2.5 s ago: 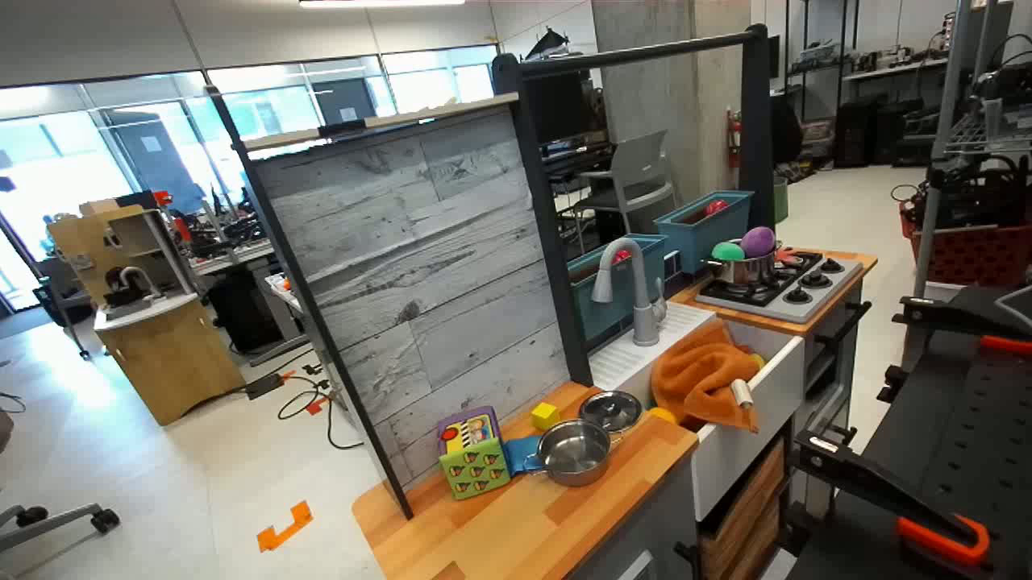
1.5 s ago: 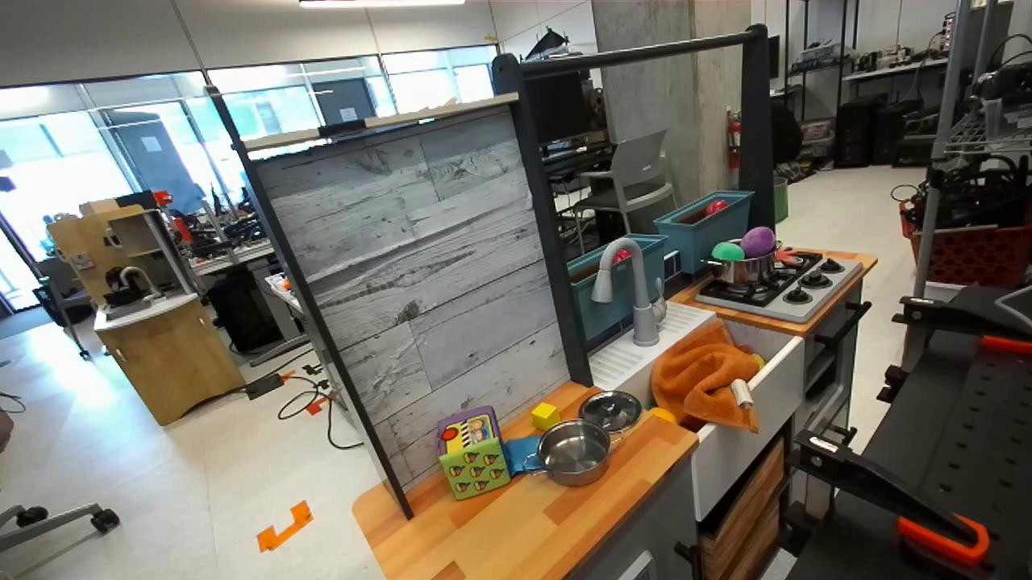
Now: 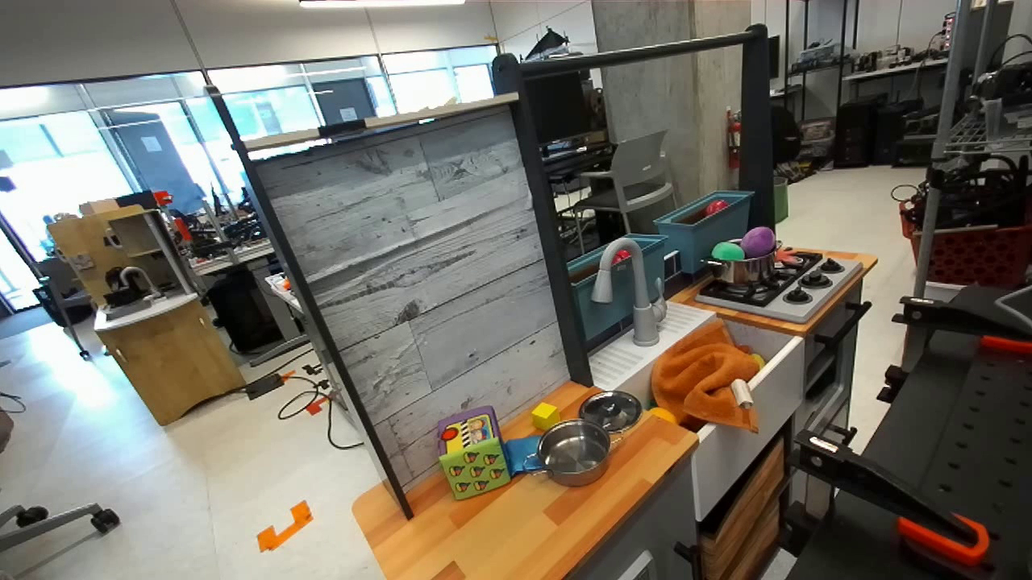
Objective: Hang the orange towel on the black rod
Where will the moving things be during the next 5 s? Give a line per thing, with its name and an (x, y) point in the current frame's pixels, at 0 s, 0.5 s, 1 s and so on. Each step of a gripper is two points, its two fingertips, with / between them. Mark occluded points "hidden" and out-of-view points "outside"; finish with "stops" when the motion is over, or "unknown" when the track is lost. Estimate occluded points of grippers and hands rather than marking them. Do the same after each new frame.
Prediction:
gripper: outside outside outside outside/(705, 64) (837, 4)/(693, 68) outside/(808, 58) outside/(781, 57) outside/(724, 16) outside/(702, 31) (687, 55)/(637, 79) (653, 167)/(606, 193)

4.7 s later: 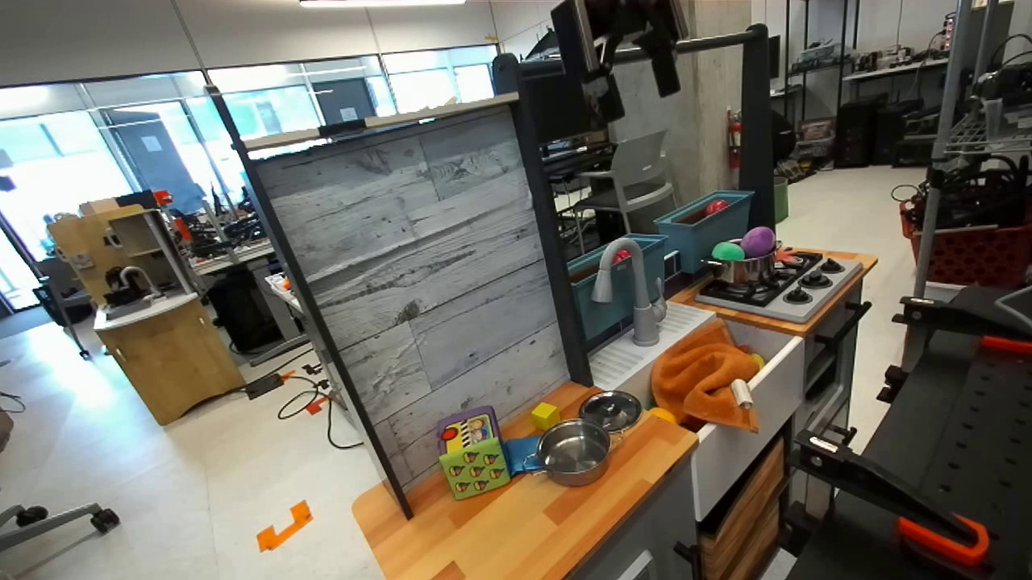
gripper: (670, 93)/(621, 117) (646, 191)/(600, 218) (634, 221)/(588, 246) (662, 244)/(619, 268) (703, 277)/(663, 300) (691, 338)/(648, 358) (713, 348)/(666, 369) (737, 337)/(690, 362) (737, 346)/(691, 372) (721, 348)/(678, 370) (707, 360)/(688, 368)

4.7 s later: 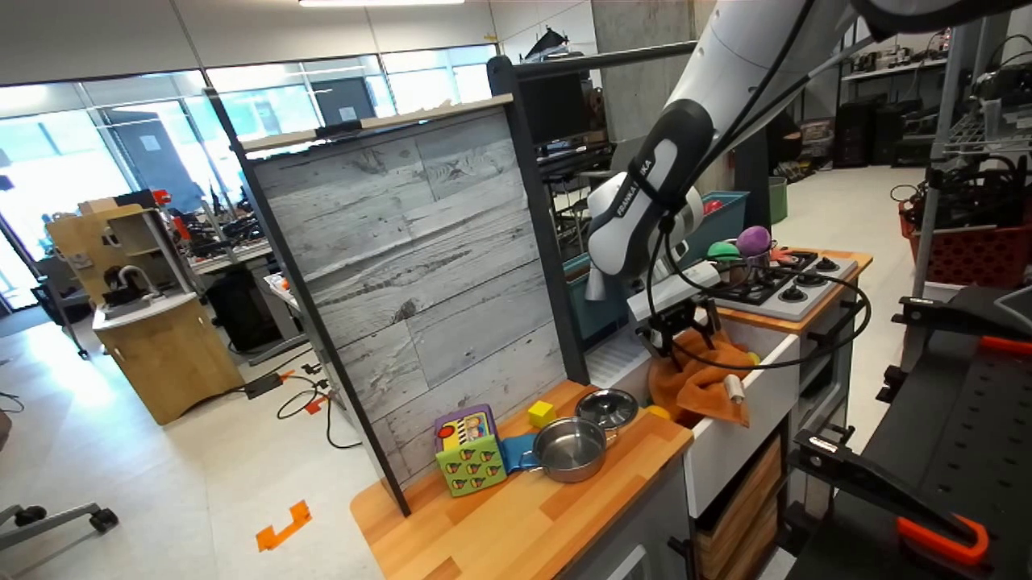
orange towel: (700, 377) (704, 378) (712, 380) (713, 361) (701, 271) (689, 181) (666, 91) (629, 7) (627, 10) (624, 13) (623, 18)
gripper: (713, 354)/(681, 370) (707, 359)/(701, 362) (725, 338)/(724, 339) (717, 308)/(716, 308) (676, 236)/(674, 237) (667, 119)/(666, 119) outside outside outside outside outside

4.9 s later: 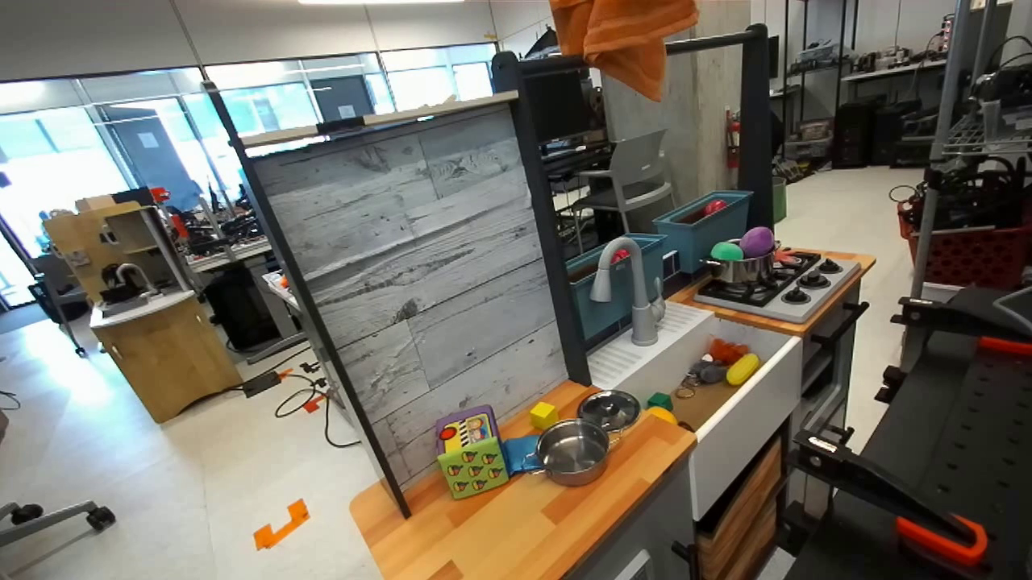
orange towel: (622, 16) (625, 28) (628, 46) (630, 76) (633, 85) stops
gripper: outside outside outside (593, 25)/(592, 24) (594, 40)/(593, 40) (596, 49)/(595, 49) (597, 63)/(597, 63) (598, 73)/(597, 73) (601, 83)/(600, 82) (601, 85)/(600, 85) (601, 80)/(586, 74)

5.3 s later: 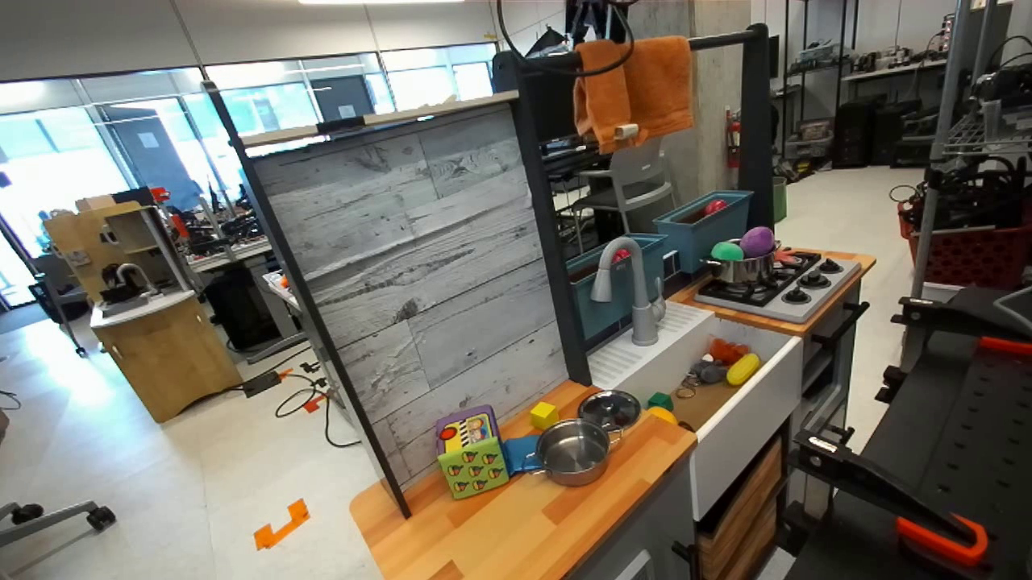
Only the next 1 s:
gripper: (603, 76)/(578, 66) (601, 74)/(573, 64) (602, 43)/(565, 39)

